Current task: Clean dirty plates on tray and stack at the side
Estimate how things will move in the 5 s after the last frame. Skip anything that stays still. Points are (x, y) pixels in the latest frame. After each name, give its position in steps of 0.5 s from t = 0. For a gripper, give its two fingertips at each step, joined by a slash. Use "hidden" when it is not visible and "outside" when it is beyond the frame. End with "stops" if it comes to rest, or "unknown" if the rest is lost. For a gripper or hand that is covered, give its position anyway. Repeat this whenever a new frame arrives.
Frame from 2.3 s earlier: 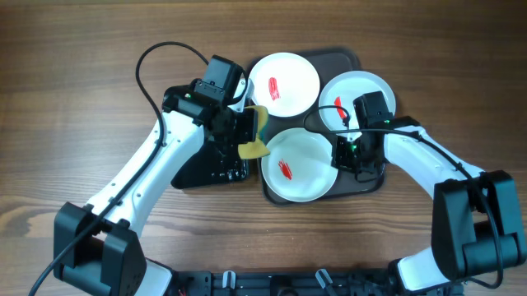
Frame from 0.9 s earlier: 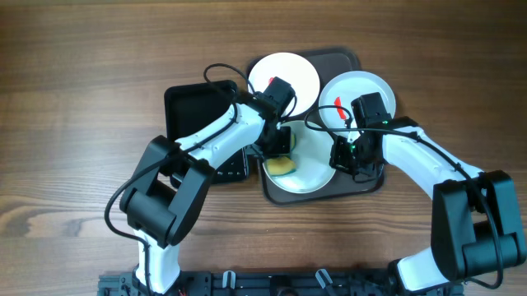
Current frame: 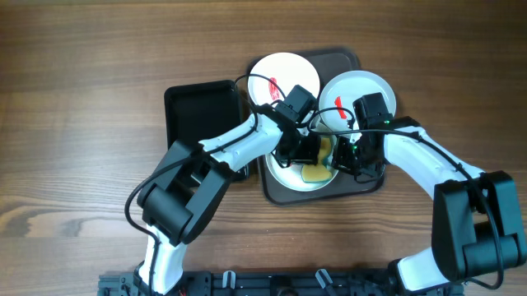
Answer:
yellow sponge: (319, 160) (323, 161) (326, 161) (308, 156) (300, 151) (308, 155) (295, 153) (306, 154) (303, 156) (306, 152) (312, 159)
robot's left gripper: (315, 163)/(315, 163) (283, 157)/(283, 157) (325, 163)/(325, 163) (291, 161)/(291, 161) (295, 146)/(295, 146) (319, 167)/(319, 167) (278, 152)/(278, 152) (318, 159)/(318, 159) (298, 163)/(298, 163) (291, 150)/(291, 150) (319, 164)/(319, 164)

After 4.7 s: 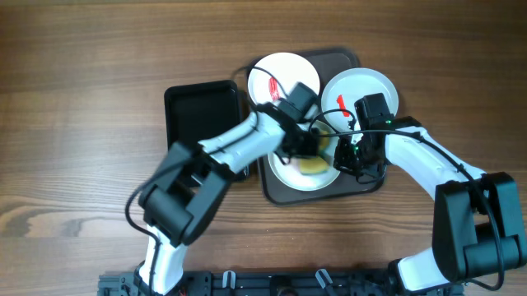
yellow sponge: (315, 152) (310, 162) (300, 148) (293, 147) (286, 150) (284, 151) (283, 152) (299, 154) (309, 157) (293, 159) (291, 158)
robot's left gripper: (312, 154)/(312, 154) (303, 164)/(303, 164) (286, 150)/(286, 150) (323, 160)/(323, 160) (280, 154)/(280, 154) (320, 160)/(320, 160) (298, 163)/(298, 163) (293, 150)/(293, 150) (314, 163)/(314, 163) (281, 148)/(281, 148) (253, 115)/(253, 115)

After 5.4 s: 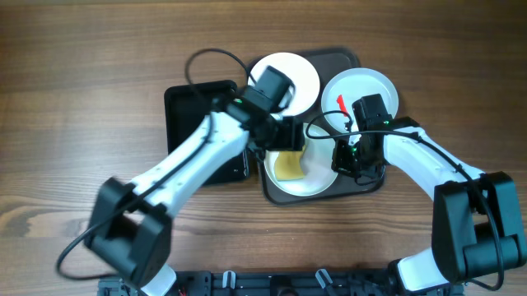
yellow sponge: (289, 158) (290, 158) (290, 160) (286, 145) (267, 136) (236, 137) (207, 141) stops
pale green plate: (301, 160) (301, 160) (301, 160) (301, 160) (301, 160) (300, 161) (298, 163) (296, 163) (301, 154) (299, 132) (259, 111)
robot's left gripper: (271, 142)/(301, 142) (280, 165)/(296, 164) (286, 164)/(286, 164) (281, 145)/(281, 145) (276, 148)/(276, 148) (218, 132)/(218, 132) (202, 144)/(202, 144) (190, 144)/(217, 141) (172, 133)/(211, 118) (154, 136)/(189, 113) (151, 136)/(184, 112)
robot's right gripper: (337, 170)/(337, 170) (337, 170)/(337, 170) (337, 170)/(337, 170) (337, 170)/(337, 170) (337, 170)/(337, 170) (334, 169)/(335, 169) (333, 169)/(334, 169) (330, 163)/(331, 163) (340, 154)/(341, 154) (343, 136)/(343, 136) (296, 101)/(297, 101)

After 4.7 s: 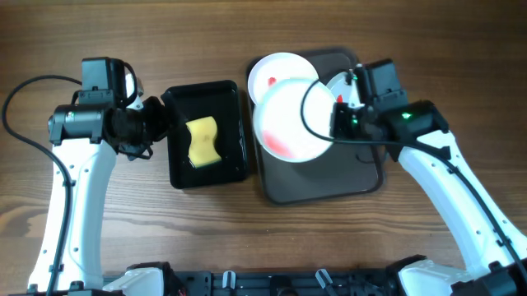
pale green plate: (295, 120) (236, 106) (222, 104) (224, 102) (224, 98) (221, 94) (223, 107) (239, 120) (276, 86) (313, 81) (353, 103)
robot's left gripper: (153, 139)/(187, 116) (145, 136)/(179, 114) (134, 140)/(171, 120) stops
robot's right gripper: (334, 118)/(334, 118) (273, 98)/(274, 98) (256, 97)/(257, 96) (259, 93)/(259, 93) (250, 89)/(251, 89) (246, 79)/(246, 79) (253, 82)/(253, 82) (261, 118)/(262, 118) (318, 94)/(318, 95) (352, 97)/(352, 97) (399, 128)/(399, 128)

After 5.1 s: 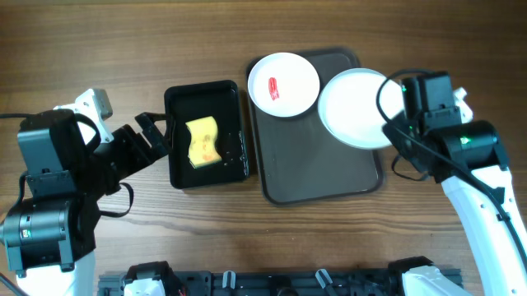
yellow sponge: (203, 142) (203, 142) (203, 142) (203, 142) (203, 142) (203, 142) (203, 142) (203, 142) (203, 142) (203, 142) (192, 141)
pale green plate: (361, 109) (412, 138) (448, 143) (445, 154) (449, 150) stops
white plate with red smear: (284, 85) (284, 85) (284, 85) (284, 85) (284, 85) (284, 85) (284, 85) (284, 84) (283, 84) (280, 84) (273, 80)
light blue plate with red smear: (360, 103) (360, 103) (360, 103) (360, 103) (360, 103) (360, 103) (360, 103) (359, 103) (358, 103) (353, 107) (344, 109)
dark grey tray: (316, 126) (316, 126) (316, 126) (316, 126) (316, 126) (316, 126) (316, 126) (315, 126) (314, 126) (306, 127) (295, 124)
black water tub: (206, 134) (206, 134) (206, 134) (206, 134) (206, 134) (206, 134) (206, 134) (206, 134) (206, 134) (206, 134) (195, 134)
robot's right gripper: (406, 136)/(406, 137) (446, 170)/(446, 171) (481, 176)/(481, 176) (468, 172)/(471, 182) (447, 153)/(455, 167) (367, 160)/(383, 165) (368, 153)/(387, 156) (370, 152)/(390, 154) (370, 163)/(381, 164) (362, 173)/(372, 175) (343, 176)/(355, 177)

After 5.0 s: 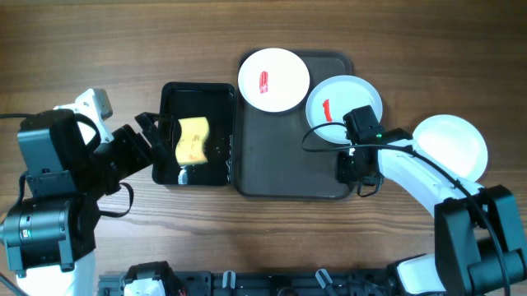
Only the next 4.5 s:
robot's left gripper: (133, 141)/(170, 120) (133, 141)/(170, 120) (142, 132)/(169, 113) (180, 152)/(206, 143) (177, 142)/(198, 135) (186, 141)/(202, 138) (183, 138)/(207, 134) (199, 149)/(199, 149) (195, 156)/(196, 156) (197, 150)/(197, 150)
robot's right gripper: (343, 176)/(355, 177) (342, 144)/(365, 147) (347, 143)/(371, 147) (351, 136)/(375, 140) (353, 131)/(378, 135) (357, 121)/(380, 126) (356, 116)/(380, 122) (356, 113)/(381, 119) (361, 105)/(385, 111) (374, 105)/(383, 108)

